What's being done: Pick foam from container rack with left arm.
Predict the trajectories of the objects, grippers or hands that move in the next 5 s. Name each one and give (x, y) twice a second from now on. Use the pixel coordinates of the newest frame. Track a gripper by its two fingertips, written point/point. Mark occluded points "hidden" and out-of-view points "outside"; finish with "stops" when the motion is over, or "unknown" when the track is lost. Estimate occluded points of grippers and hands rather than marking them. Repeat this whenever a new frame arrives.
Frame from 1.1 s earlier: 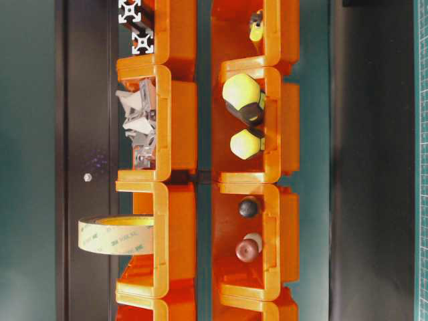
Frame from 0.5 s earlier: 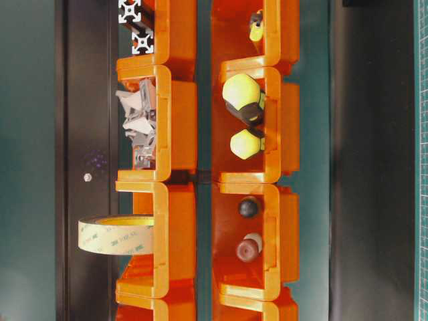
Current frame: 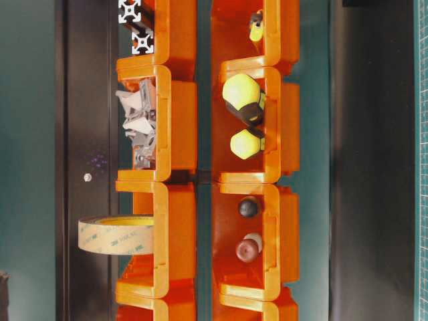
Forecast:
roll of 3M foam tape: (124, 235) (124, 235) (124, 232) (100, 236) (62, 245) (25, 254) (172, 202) (330, 149) (348, 160) (368, 171) (385, 156)
black two-finger gripper: (0, 269)/(4, 275) (32, 247)/(82, 267) (57, 211)/(109, 243) outside outside outside outside (274, 142)/(297, 170) (295, 149)/(315, 179) (321, 158)/(336, 186) (305, 148)/(342, 168)

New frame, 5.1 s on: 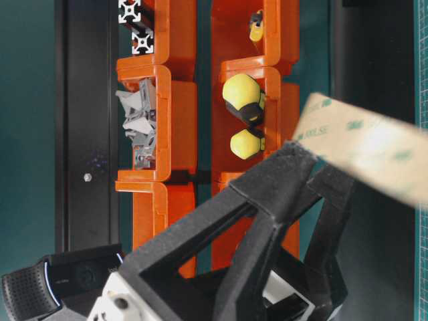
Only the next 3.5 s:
roll of 3M foam tape: (388, 152) (411, 177) hidden hidden hidden hidden hidden hidden
black two-finger gripper: (300, 146)/(342, 164) (318, 150)/(354, 186) (381, 179)/(384, 199) outside outside outside outside outside

